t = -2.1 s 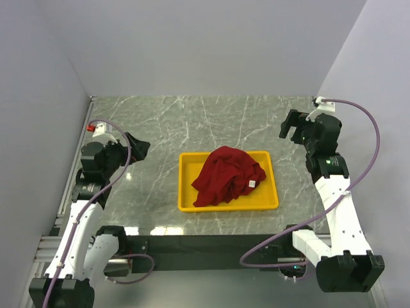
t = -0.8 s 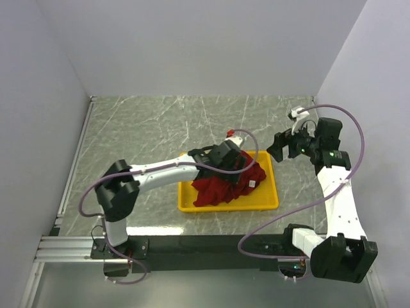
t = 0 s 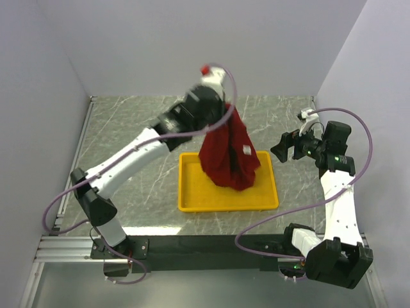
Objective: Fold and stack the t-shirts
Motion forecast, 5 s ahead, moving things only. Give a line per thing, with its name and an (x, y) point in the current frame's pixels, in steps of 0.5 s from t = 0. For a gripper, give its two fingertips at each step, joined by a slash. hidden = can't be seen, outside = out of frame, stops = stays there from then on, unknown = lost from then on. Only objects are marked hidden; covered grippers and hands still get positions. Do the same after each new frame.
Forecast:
red t-shirt: (229, 153) (206, 128) (187, 109) (187, 118) (187, 127) (187, 134) stops
yellow plastic tray: (228, 182) (228, 182) (228, 182) (228, 182) (228, 182) (228, 182) (228, 182) (231, 181) (247, 172) (271, 154) (296, 137)
robot's left gripper: (226, 111)/(226, 111) (197, 30)/(197, 30) (191, 76)/(191, 76) (175, 112)/(196, 114) (150, 125)/(173, 124) (135, 145)/(157, 140) (135, 148)/(156, 142) (136, 150)/(157, 143) (137, 150)/(159, 144) (144, 147)/(165, 142) (145, 147)/(166, 142)
robot's right gripper: (272, 148)/(288, 141) (270, 151)/(286, 144) (269, 154)/(285, 147) (268, 165)/(283, 156) (255, 200)/(255, 179) (242, 213)/(235, 193) (232, 213)/(230, 196) (230, 212)/(230, 211) (248, 193)/(249, 192) (259, 165)/(260, 164) (266, 136)/(268, 136)

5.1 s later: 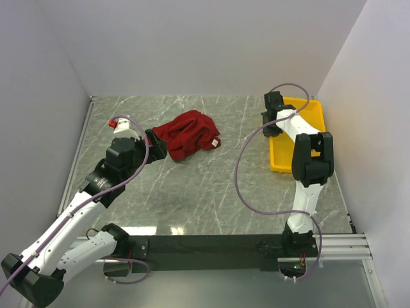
red t-shirt: (187, 134) (187, 134) (187, 134) (187, 134) (187, 134) (187, 134) (186, 133) (182, 136) (182, 162) (182, 179) (182, 180)
yellow plastic tray: (299, 135) (302, 123) stops
robot's left gripper: (145, 147)/(166, 142) (148, 149)/(169, 144) (153, 147)/(173, 143) (180, 142)/(198, 145) (196, 131)/(210, 139) (198, 132)/(198, 132) (195, 105)/(195, 105) (188, 111)/(188, 111) (168, 192)/(180, 191) (168, 165)/(185, 162) (196, 148)/(211, 146)
robot's right gripper: (269, 137)/(270, 137) (274, 125)/(275, 125) (274, 126)/(289, 124) (264, 121)/(278, 112) (253, 143)/(265, 132) (252, 148)/(263, 138) (250, 159)/(257, 146) (237, 154)/(241, 137) (234, 174)/(240, 162) (218, 167)/(226, 166) (235, 154)/(243, 154)

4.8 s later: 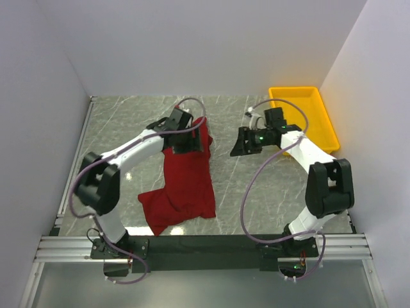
red t-shirt: (182, 180) (182, 180) (182, 180) (182, 180) (181, 180) (177, 182) (176, 183) (175, 183) (174, 183) (175, 179) (196, 161)
robot's left gripper: (188, 152)/(202, 150) (199, 153)/(207, 153) (183, 150)/(183, 150) (187, 148)/(199, 145) (200, 162)/(201, 162) (179, 157)/(179, 157) (173, 169)/(174, 169) (167, 172)/(167, 172) (171, 152)/(171, 152) (169, 146)/(169, 146) (169, 153)/(169, 153)
robot's right gripper: (230, 155)/(238, 154) (234, 156)/(242, 155) (232, 158)/(239, 157) (227, 159)/(236, 157) (239, 154)/(248, 152) (231, 161)/(239, 158) (202, 162)/(208, 160) (191, 175)/(197, 173) (191, 190)/(195, 185) (193, 177)/(193, 177) (198, 172)/(198, 172)

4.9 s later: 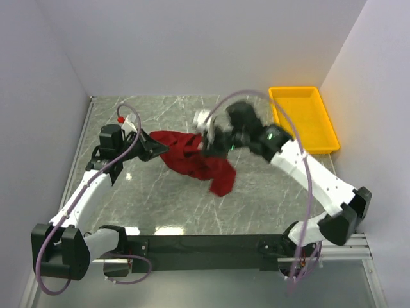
red t-shirt: (195, 159) (198, 175) (199, 182) (199, 182) (199, 182) (199, 182) (199, 178) (201, 176) (204, 174) (204, 178) (201, 181)
robot's left gripper: (169, 148)/(169, 148) (167, 189)/(167, 189) (165, 189)/(168, 186) (152, 181)/(159, 175) (144, 177)/(151, 170) (142, 177)/(150, 171) (143, 174)/(151, 167) (149, 153)/(157, 148) (160, 125)/(170, 122) (178, 142)/(180, 142) (165, 151)/(165, 151)
robot's right gripper: (201, 153)/(201, 153) (223, 213)/(222, 199) (198, 207)/(202, 198) (182, 197)/(188, 189) (175, 193)/(183, 186) (176, 189)/(179, 187) (202, 167)/(202, 167) (231, 170)/(231, 170) (238, 163)/(238, 163) (245, 170)/(245, 170) (242, 184)/(242, 184)

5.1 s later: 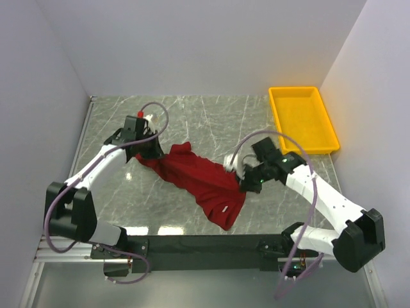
robot's left gripper: (164, 156)/(164, 156) (156, 187)/(163, 184) (152, 174)/(162, 172) (134, 168)/(148, 163) (136, 168)/(146, 161) (128, 164)/(136, 160) (134, 161)/(140, 158) (134, 162)/(139, 159) (134, 163)/(140, 161) (132, 169)/(141, 166) (131, 161)/(140, 157)
robot's right gripper: (240, 191)/(240, 191) (237, 214)/(237, 214) (240, 207)/(240, 207) (252, 200)/(252, 200) (260, 193)/(260, 193) (261, 192)/(261, 192) (260, 191)/(260, 191) (260, 188)/(260, 188) stops

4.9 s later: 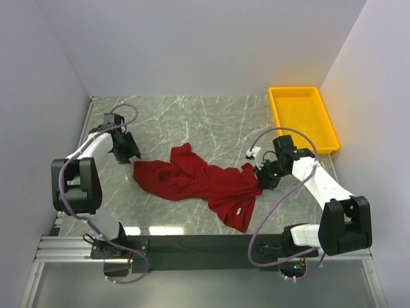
red t-shirt: (202, 185) (202, 185) (202, 185) (202, 183) (204, 169) (194, 132) (187, 93) (177, 116) (177, 152) (191, 178) (190, 173)
robot's left gripper: (131, 162)/(140, 157) (131, 165)/(139, 161) (133, 167)/(137, 166) (135, 162)/(135, 162) (108, 134)/(108, 134) (78, 92)/(78, 92) (36, 36)/(36, 36) outside (59, 76)/(59, 76) (115, 130)/(115, 130) (119, 123)/(119, 123)
robot's right gripper: (259, 188)/(259, 188) (259, 188)/(259, 188) (259, 187)/(259, 187) (258, 186)/(258, 186) (258, 148)/(258, 148) (282, 99)/(282, 99) (319, 49)/(319, 49) (375, 20)/(375, 20) (286, 83)/(286, 83) (251, 124)/(251, 124) (247, 104)/(247, 104)

